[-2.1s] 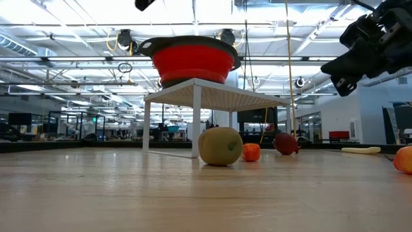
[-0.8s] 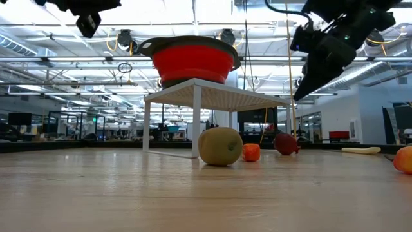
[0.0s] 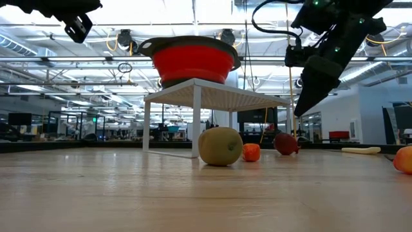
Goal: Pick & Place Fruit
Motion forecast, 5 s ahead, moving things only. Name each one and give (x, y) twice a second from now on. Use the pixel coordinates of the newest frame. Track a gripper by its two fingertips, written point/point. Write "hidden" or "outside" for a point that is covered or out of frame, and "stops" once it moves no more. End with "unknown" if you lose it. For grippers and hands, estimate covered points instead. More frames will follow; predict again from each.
robot's left gripper: (99, 2)/(98, 2) (99, 4)/(97, 2) outside (91, 0)/outside outside (81, 10)/(79, 8) (83, 9)/(81, 8) stops
robot's right gripper: (295, 114)/(296, 115) (292, 112)/(294, 113) (289, 110)/(293, 113) (281, 104)/(288, 110) (279, 103)/(284, 109) (282, 128)/(287, 125) (282, 139)/(288, 135) (285, 148)/(290, 143) (283, 150)/(289, 147) (280, 147)/(285, 147) (278, 146)/(283, 145)

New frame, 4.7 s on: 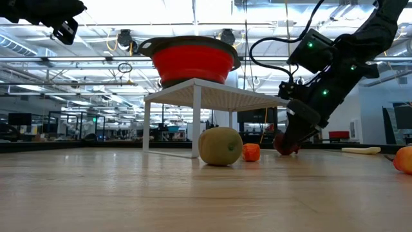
dark red pomegranate: (285, 144) (279, 134) (281, 82) (273, 37) (266, 0) (266, 2) (265, 4) (263, 7) (259, 5) (245, 0) (221, 11)
robot's left gripper: (83, 7)/(81, 5) (83, 7)/(81, 5) (82, 10)/(80, 8) (80, 9)/(78, 8) (80, 9)/(78, 8) (80, 10)/(78, 8) (79, 18)/(77, 16) (79, 18)/(77, 16) (78, 27)/(76, 25) stops
robot's right gripper: (280, 147)/(285, 147) (273, 135)/(277, 137) (275, 74)/(278, 92) outside/(263, 23) outside/(263, 7) outside/(260, 11) outside/(257, 12) (259, 1)/(257, 13) outside/(255, 10) outside outside/(208, 6)

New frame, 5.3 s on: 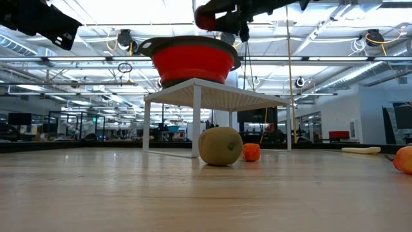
dark red pomegranate: (207, 18) (210, 26) (213, 34) (213, 36) (212, 35) (211, 32) (209, 25) (209, 18) (209, 10) (208, 5) (208, 4)
robot's left gripper: (78, 26)/(76, 25) (79, 23)/(77, 22) outside outside outside outside (201, 3)/(200, 11) outside/(201, 8) outside/(203, 6) outside/(207, 3) outside/(209, 1)
robot's right gripper: (201, 11)/(205, 24) (208, 33)/(215, 47) (208, 33)/(215, 46) (208, 32)/(214, 44) (208, 31)/(213, 44) (207, 29)/(212, 42) (206, 18)/(209, 34) (206, 13)/(208, 30) outside/(206, 16) outside/(204, 10) outside/(205, 11)

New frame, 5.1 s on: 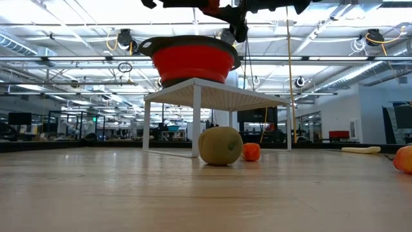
dark red pomegranate: (208, 4) (204, 8) (200, 13) (195, 15) (186, 9) (177, 2) (177, 10) (181, 27) hidden hidden hidden
robot's left gripper: outside/(209, 2) outside/(209, 3) (206, 4)/(205, 10) (196, 16)/(197, 23) (182, 6)/(187, 10) outside (179, 7)/outside (179, 30)/(188, 18) (180, 41)/(189, 34) (176, 53)/(185, 46) (176, 59)/(185, 53)
robot's right gripper: outside/(204, 10) outside/(204, 13) outside/(207, 23) outside/(211, 29) (231, 8)/(229, 24) (258, 20)/(258, 21) (273, 19)/(273, 19) (274, 20)/(274, 20) stops

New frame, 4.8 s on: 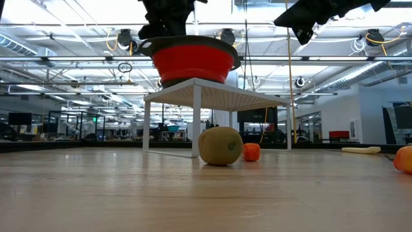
robot's left gripper: (177, 58)/(185, 52) (176, 59)/(185, 53) (175, 59)/(186, 52) (172, 47)/(184, 37) (163, 13)/(168, 7) (164, 3)/(165, 3) (164, 2)/(164, 2) (156, 5)/(156, 5) (124, 6)/(124, 6) (107, 16)/(107, 15) (100, 14)/(100, 13)
robot's right gripper: (275, 23)/(275, 23) (275, 23)/(275, 23) (276, 23)/(275, 23) (276, 22)/(276, 23) (276, 23)/(276, 23) (282, 21)/(282, 22) (303, 2)/(303, 3) (317, 5)/(316, 5) (317, 20)/(316, 20) (355, 51)/(347, 55) (410, 51)/(376, 65)

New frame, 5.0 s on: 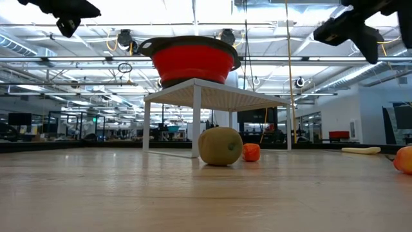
yellow-brown pear: hidden hidden hidden hidden hidden hidden hidden (378, 45) (310, 9) (294, 1) hidden
robot's right gripper: (410, 51)/(376, 65) outside/(402, 97) outside outside outside outside outside (411, 42)/(369, 60) outside/(293, 21) outside/(288, 16) outside

